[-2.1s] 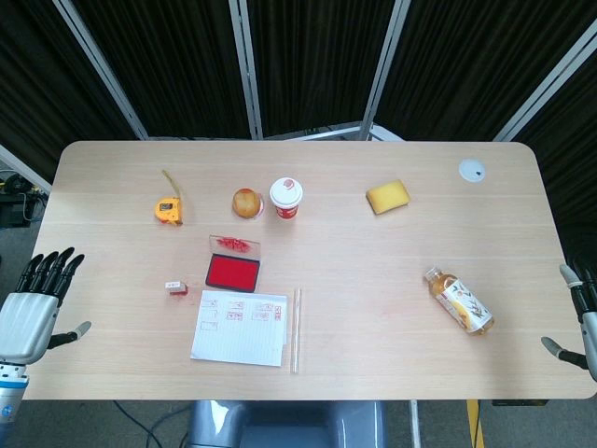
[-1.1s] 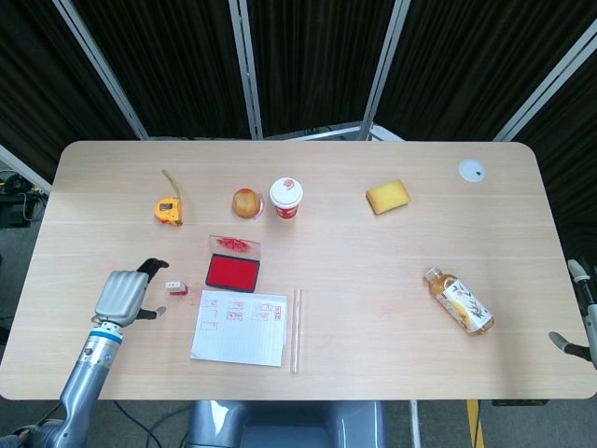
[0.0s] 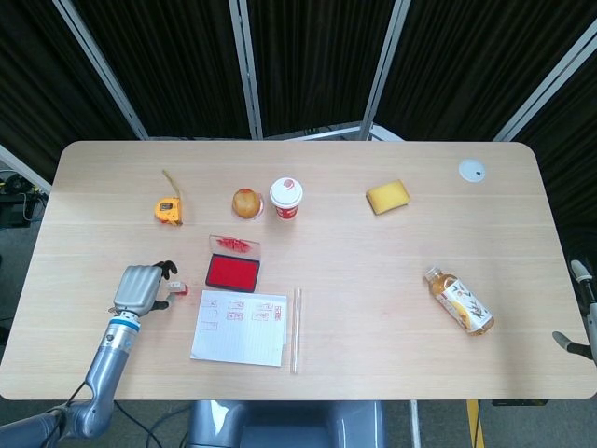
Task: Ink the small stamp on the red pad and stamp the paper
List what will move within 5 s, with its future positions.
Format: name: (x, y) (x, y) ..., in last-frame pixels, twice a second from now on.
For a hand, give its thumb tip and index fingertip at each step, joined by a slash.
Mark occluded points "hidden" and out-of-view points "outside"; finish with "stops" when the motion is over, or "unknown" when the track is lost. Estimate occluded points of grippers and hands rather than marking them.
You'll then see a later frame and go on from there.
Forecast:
small white and red stamp: (176, 288) (177, 288) (177, 287) (176, 287) (192, 283) (211, 279) (221, 273) stops
left robot hand: (173, 293)/(176, 273) (177, 289)/(178, 276) (177, 287)/(178, 279) (177, 287)/(177, 280) (191, 286)/(192, 277) (210, 282)/(213, 273) (221, 276)/(223, 267) stops
right robot hand: (553, 333)/(573, 261) (555, 332)/(574, 261) (556, 332)/(575, 261) (555, 332)/(574, 262) (556, 333)/(575, 262) (560, 331)/(583, 261) (564, 330)/(590, 261) stops

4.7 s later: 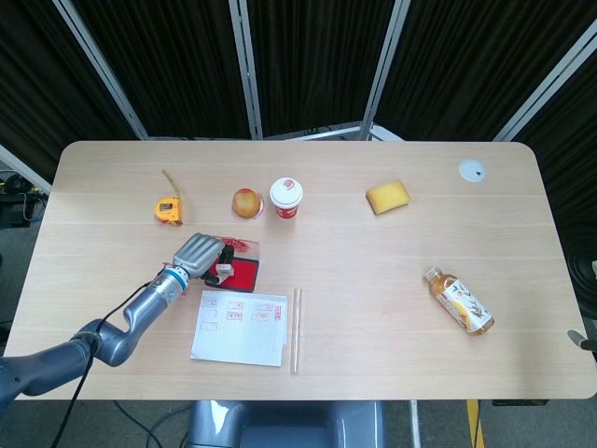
small white and red stamp: (225, 270) (220, 275) (208, 303) (219, 323) (225, 322) (228, 322) (231, 326) (232, 327) (232, 327) (232, 326) (233, 322)
left robot hand: (227, 273)/(228, 264) (223, 280)/(224, 270) (209, 307)/(211, 297) (221, 327)/(223, 317) (228, 327)/(229, 317) (231, 327)/(232, 318) (233, 330)/(234, 320) (234, 331)/(235, 321) (234, 331)/(235, 321) (234, 331)/(236, 321) (236, 326)/(236, 317)

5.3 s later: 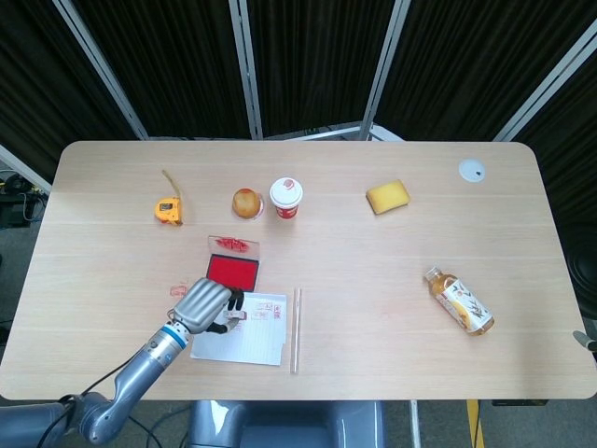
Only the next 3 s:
small white and red stamp: (235, 315) (207, 285) (191, 281) (187, 287) stops
left robot hand: (238, 319)/(238, 310) (211, 289)/(209, 279) (195, 285)/(192, 275) (189, 290)/(187, 281) (188, 293)/(188, 281) (187, 296)/(191, 272) (176, 295)/(180, 248)

